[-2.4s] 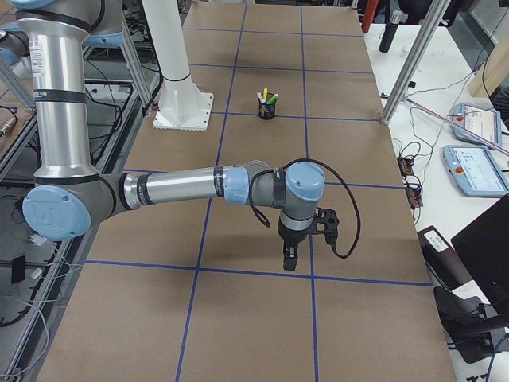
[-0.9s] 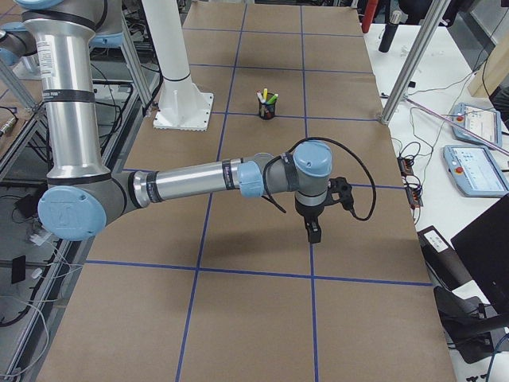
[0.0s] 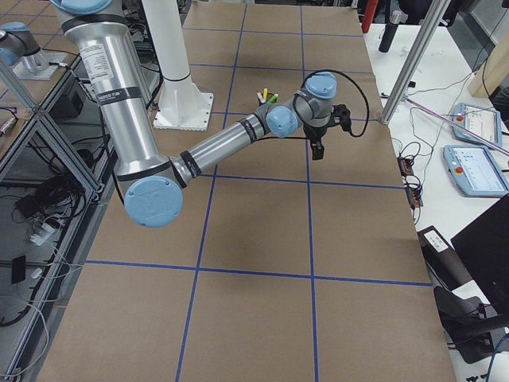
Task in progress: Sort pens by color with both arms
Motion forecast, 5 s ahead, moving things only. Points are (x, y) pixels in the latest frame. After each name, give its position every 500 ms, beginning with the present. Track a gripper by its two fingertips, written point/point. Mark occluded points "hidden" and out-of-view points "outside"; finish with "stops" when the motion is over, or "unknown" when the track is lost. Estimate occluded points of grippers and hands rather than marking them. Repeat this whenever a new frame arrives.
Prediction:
blue pen: hidden hidden hidden (267, 107) (267, 107) (267, 107) (267, 107) (267, 107) (268, 103) (270, 93) (285, 96)
robot's left gripper: outside outside/(301, 2) outside/(301, 4) stops
robot's right gripper: (310, 141)/(316, 161) (293, 112)/(294, 130) (276, 103)/(277, 119) (273, 97)/(274, 109) (269, 93)/(269, 104) (266, 95)/(266, 104) (266, 98)/(267, 105) (265, 100)/(265, 105) (264, 98)/(265, 101) (265, 88)/(265, 91) (274, 78)/(274, 81)

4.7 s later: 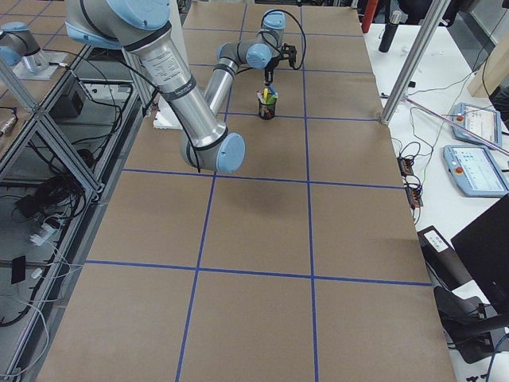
blue pen: (271, 89) (293, 100) (314, 112) (335, 123) (335, 123) (332, 122) (330, 122) stops
robot's left gripper: (304, 1)/(300, 7) (304, 1)/(300, 7) (304, 1)/(300, 7) (304, 2)/(299, 8) (303, 3)/(299, 8) (304, 3)/(299, 8) (307, 8)/(304, 14) (306, 31)/(305, 37) (289, 57)/(290, 65) (279, 77)/(280, 85) (266, 89)/(266, 95)
robot's right gripper: (267, 83)/(267, 86) (282, 79)/(282, 82) (308, 92)/(308, 95) (327, 117)/(327, 119) (325, 125)/(325, 128) (325, 120)/(324, 129) (325, 114)/(324, 129) (323, 116)/(322, 131) (320, 119)/(319, 134) stops

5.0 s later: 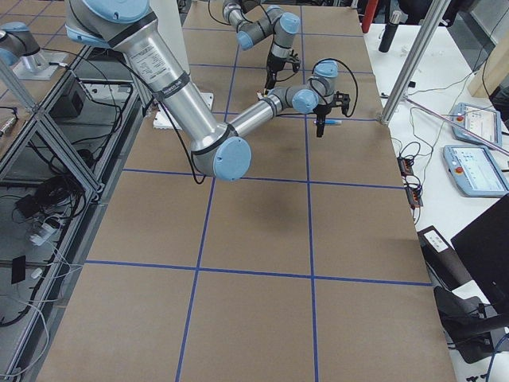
white marker with red cap: (264, 103) (264, 103) (264, 103) (264, 103) (264, 103) (264, 95) (263, 87) (281, 83) (305, 81) (324, 86) (335, 95)
robot's left gripper: (267, 88)/(267, 95) (262, 91)/(261, 97) (260, 92)/(260, 98) (258, 94)/(258, 98) (257, 95)/(257, 97) (256, 93)/(256, 95) (253, 81)/(253, 83) (262, 70)/(262, 71) (286, 72)/(287, 73) (312, 82)/(313, 83) (328, 95)/(329, 97)

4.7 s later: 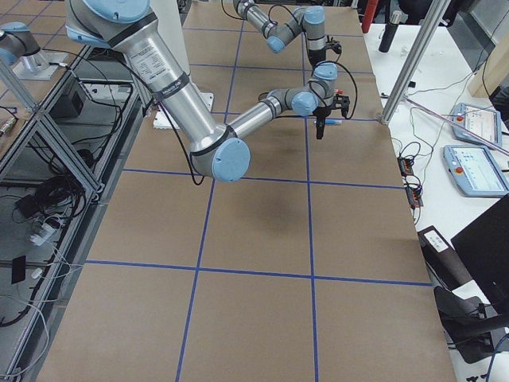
white marker with red cap: (331, 88) (337, 99) (336, 109) (331, 115) stops
robot's left gripper: (319, 86)/(320, 88) (330, 99)/(331, 100) (326, 106)/(326, 108) (322, 109)/(323, 111) (322, 109)/(322, 112) (321, 102)/(323, 110) (317, 81)/(319, 89) (311, 53)/(310, 61) (311, 43)/(307, 51) stops
robot's right gripper: (320, 123)/(319, 138) (320, 124)/(319, 139) (320, 124)/(319, 140) (320, 125)/(319, 140) (320, 125)/(319, 140) (320, 122)/(319, 137) (317, 109)/(316, 125) (306, 94)/(302, 110) (288, 90)/(282, 104) (280, 89)/(275, 101) (278, 92)/(276, 100)

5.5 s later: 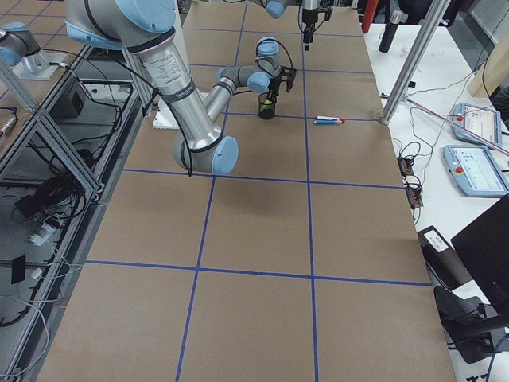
green highlighter pen: (269, 104) (268, 104) (270, 100) (275, 87) (295, 82) (310, 86) (324, 92) (337, 98) (340, 102) (337, 104) (333, 108)
robot's right gripper: (276, 96)/(274, 102) (276, 97)/(274, 101) (276, 94)/(275, 97) (278, 79)/(277, 83) (296, 71)/(295, 74) (316, 76)/(315, 79) (330, 83)/(328, 85) (337, 87)/(336, 90) (337, 96)/(336, 98) (332, 95)/(331, 98) (332, 93)/(329, 99)

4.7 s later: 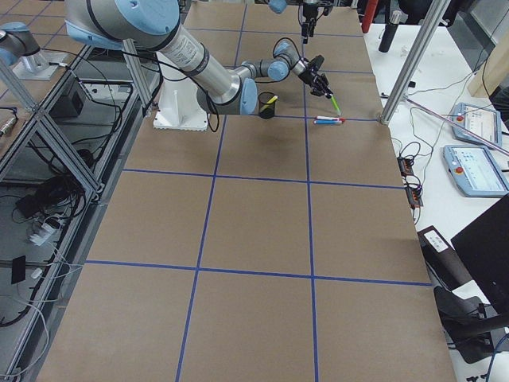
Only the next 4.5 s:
green highlighter pen: (336, 105) (331, 109) (327, 113) stops
robot's left gripper: (311, 38)/(305, 44) (311, 38)/(305, 44) (310, 38)/(305, 45) (310, 39)/(306, 45) (306, 46)/(305, 52) (294, 56)/(294, 65) (288, 74)/(290, 84) (283, 87)/(284, 100) (281, 93)/(282, 102) (281, 94)/(281, 100)
robot's right gripper: (332, 95)/(331, 98) (332, 90)/(328, 99) (332, 82)/(327, 94) (335, 84)/(333, 97) (334, 91)/(334, 106) (333, 102)/(334, 118) (333, 108)/(334, 125) stops

